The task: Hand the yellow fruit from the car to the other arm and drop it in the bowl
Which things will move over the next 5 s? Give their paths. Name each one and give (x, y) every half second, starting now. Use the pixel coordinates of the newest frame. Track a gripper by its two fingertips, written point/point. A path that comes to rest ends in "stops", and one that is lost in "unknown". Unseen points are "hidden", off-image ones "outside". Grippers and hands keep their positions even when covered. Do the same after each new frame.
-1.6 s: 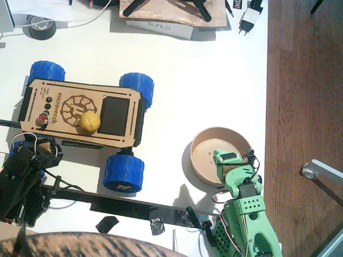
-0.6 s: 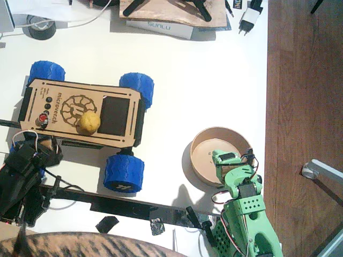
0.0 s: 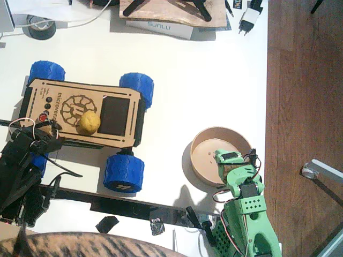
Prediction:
left gripper: (54, 123)/(56, 129) (57, 110)/(60, 121) (60, 96)/(64, 113) (66, 93)/(69, 115) (75, 97)/(75, 122) (82, 98)/(81, 126) (89, 99)/(85, 129) (92, 103)/(88, 130) (94, 108)/(90, 131) (91, 109)/(89, 132) (84, 108)/(86, 132)

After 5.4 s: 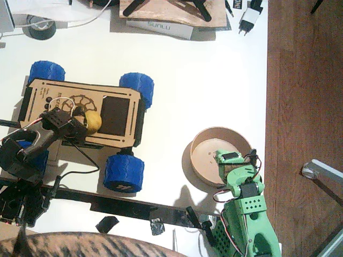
yellow fruit: (91, 122) (93, 122) (92, 122) (92, 118) (91, 114) (91, 110) (110, 145) (129, 180) (128, 187) stops
left gripper: (84, 110)/(87, 131) (86, 109)/(89, 130) (89, 109)/(90, 130) (89, 106)/(90, 127) (88, 103)/(90, 123) (88, 100)/(90, 119) (107, 133)/(107, 157) (127, 166)/(125, 194) (129, 174)/(128, 201) (130, 173)/(129, 201) (128, 172)/(128, 199)
right gripper: (217, 153)/(216, 157) (216, 153)/(215, 157) (216, 153)/(215, 157) (216, 153)/(216, 157) (216, 153)/(216, 157) (217, 153)/(216, 157) (203, 156)/(204, 160) (189, 159)/(192, 162) (171, 176)/(174, 178) (166, 189)/(169, 187) (155, 188)/(162, 183)

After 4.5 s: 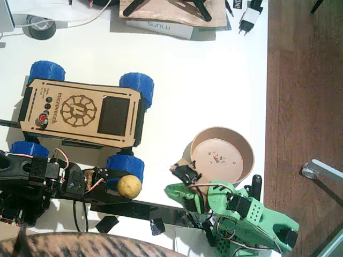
yellow fruit: (129, 187) (127, 185) (125, 184) (124, 183) stops
left gripper: (130, 173)/(129, 201) (128, 172)/(128, 199) (125, 171)/(127, 198) (124, 170)/(126, 197) stops
right gripper: (166, 189)/(169, 187) (155, 188)/(162, 183) (145, 188)/(155, 179) (138, 184)/(150, 173) (136, 177)/(148, 165) (133, 170)/(145, 157) (133, 168)/(145, 156) (135, 177)/(145, 162) (132, 187)/(144, 172) (127, 187)/(139, 174) (121, 186)/(133, 173)

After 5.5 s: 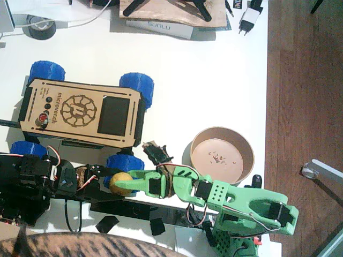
yellow fruit: (121, 184) (121, 184) (122, 183) (122, 183) (122, 183) (123, 183) (125, 184) (135, 166) (153, 147) (172, 130) (189, 121)
left gripper: (122, 171)/(124, 197) (122, 171)/(124, 197) (122, 170)/(124, 197) (122, 170)/(124, 197) (120, 167)/(124, 197) (119, 163)/(124, 197) (115, 152)/(123, 197) (111, 151)/(119, 197) (88, 149)/(96, 180) (63, 144)/(70, 159) (51, 139)/(53, 145)
right gripper: (115, 184)/(126, 172) (116, 187)/(128, 177) (116, 187)/(128, 176) (116, 187)/(128, 176) (117, 187)/(128, 176) (117, 187)/(129, 176) (120, 187)/(131, 176) (128, 170)/(141, 162) (146, 147)/(158, 146) (167, 125)/(177, 132) (188, 112)/(192, 125)

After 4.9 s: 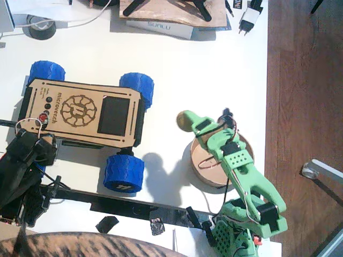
yellow fruit: (187, 121) (198, 123) (214, 127) (223, 140) (222, 146) (214, 153) (206, 159) stops
left gripper: (51, 138)/(53, 144) (50, 145)/(53, 149) stops
right gripper: (185, 112)/(190, 125) (198, 112)/(200, 127) (218, 117)/(217, 132) (230, 134)/(226, 148) (229, 139)/(227, 154) (228, 135)/(227, 155) (228, 133)/(229, 154) (233, 132)/(236, 145) (233, 137)/(234, 145) (232, 141)/(233, 146) (233, 143)/(234, 148)

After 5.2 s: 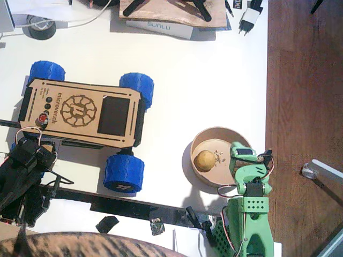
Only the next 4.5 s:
right gripper: (233, 144)/(234, 149) (229, 160)/(230, 164) stops

